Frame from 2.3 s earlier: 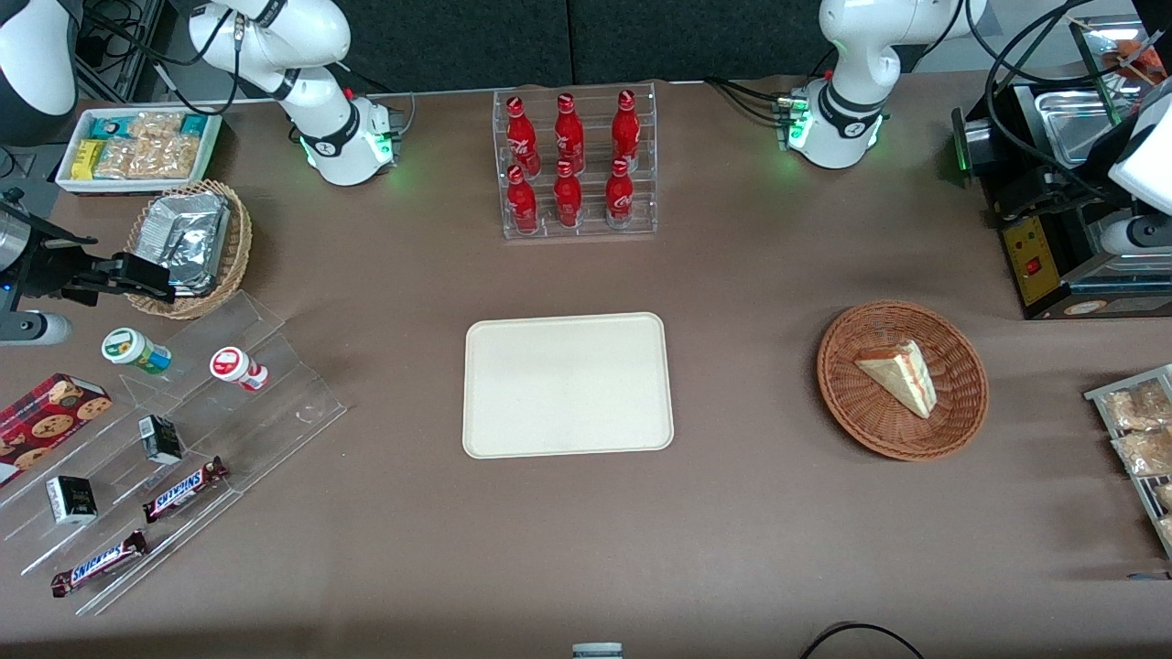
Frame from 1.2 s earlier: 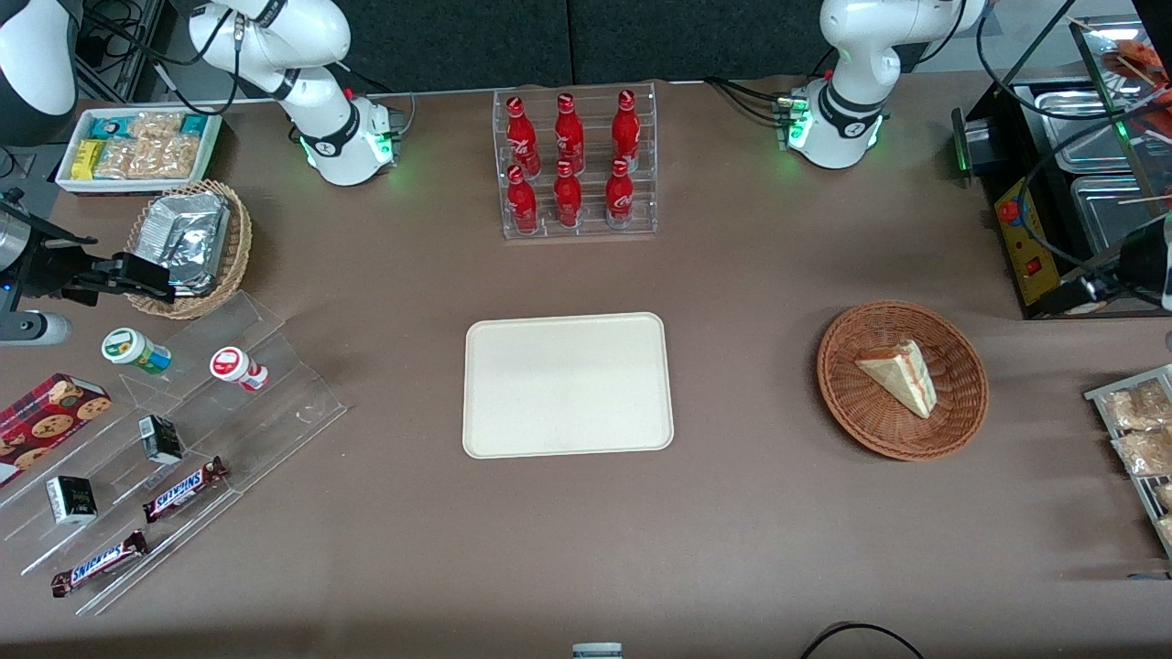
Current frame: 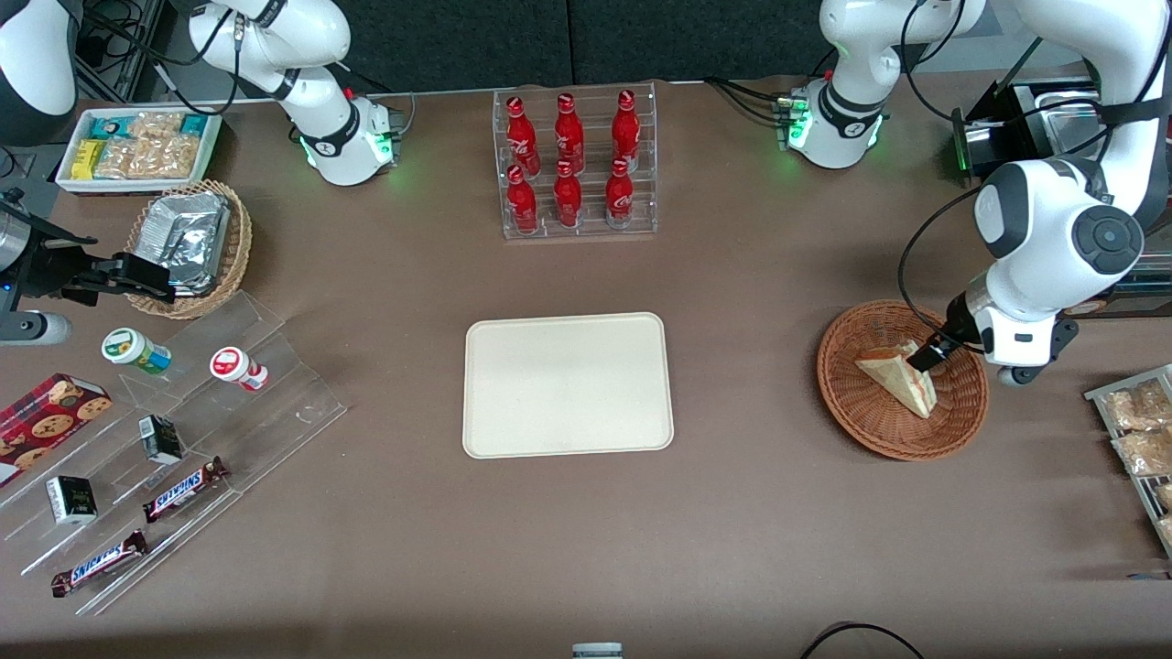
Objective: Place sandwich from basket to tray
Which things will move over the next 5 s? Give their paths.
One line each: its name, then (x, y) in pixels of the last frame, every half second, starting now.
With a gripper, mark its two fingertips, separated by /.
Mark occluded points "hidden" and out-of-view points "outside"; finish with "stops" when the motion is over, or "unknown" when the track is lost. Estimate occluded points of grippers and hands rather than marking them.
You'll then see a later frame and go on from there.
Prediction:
triangular sandwich: (901, 375) (901, 375) (901, 375) (901, 375) (901, 375) (901, 379) (901, 380) (852, 352) (750, 324) (677, 319) (619, 328)
gripper: (914, 363)/(948, 329) (904, 360)/(937, 328) (900, 362)/(933, 330) (894, 365)/(927, 334) (889, 371)/(920, 340) (894, 370)/(905, 358) (895, 367)/(903, 359) (856, 329)/(865, 324) (737, 287)/(747, 284) (673, 276)/(683, 275) (615, 293)/(624, 292)

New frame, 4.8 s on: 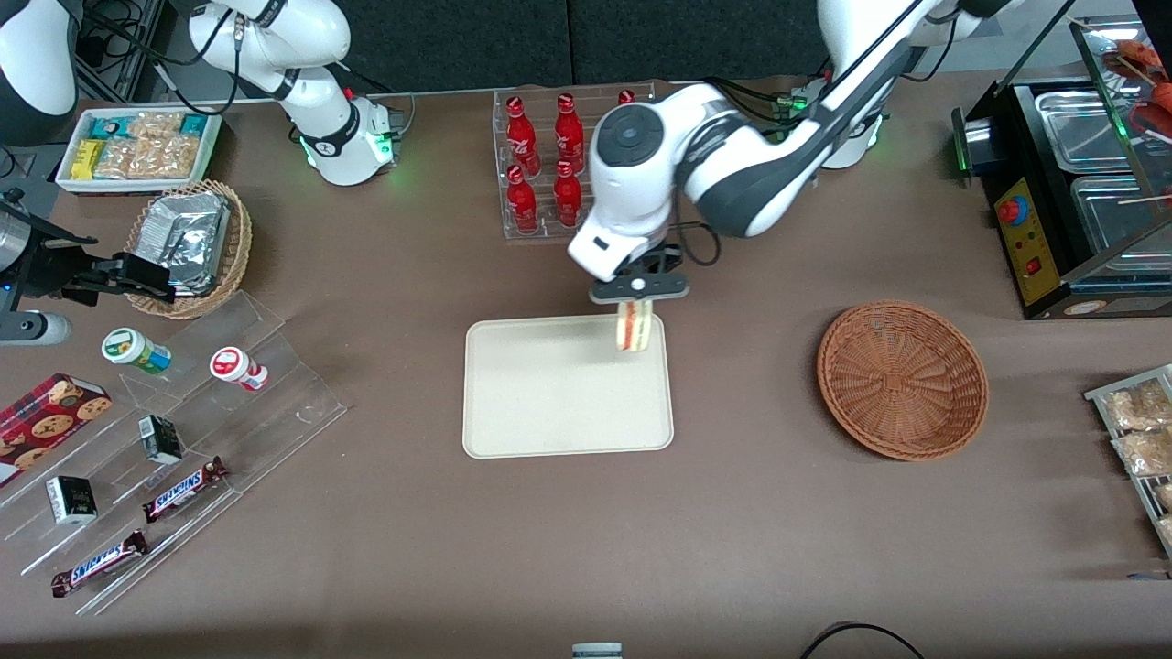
triangular sandwich: (634, 320) (610, 344) (598, 367) stops
gripper: (631, 285)/(641, 284) (605, 317)/(614, 316) (594, 341)/(602, 340) (590, 345)/(599, 344) (584, 347)/(601, 345) (569, 353)/(616, 345) (601, 338)/(655, 315) (718, 341)/(775, 304) (832, 296)/(900, 263) (953, 241)/(1030, 221) (1013, 207)/(1090, 198)

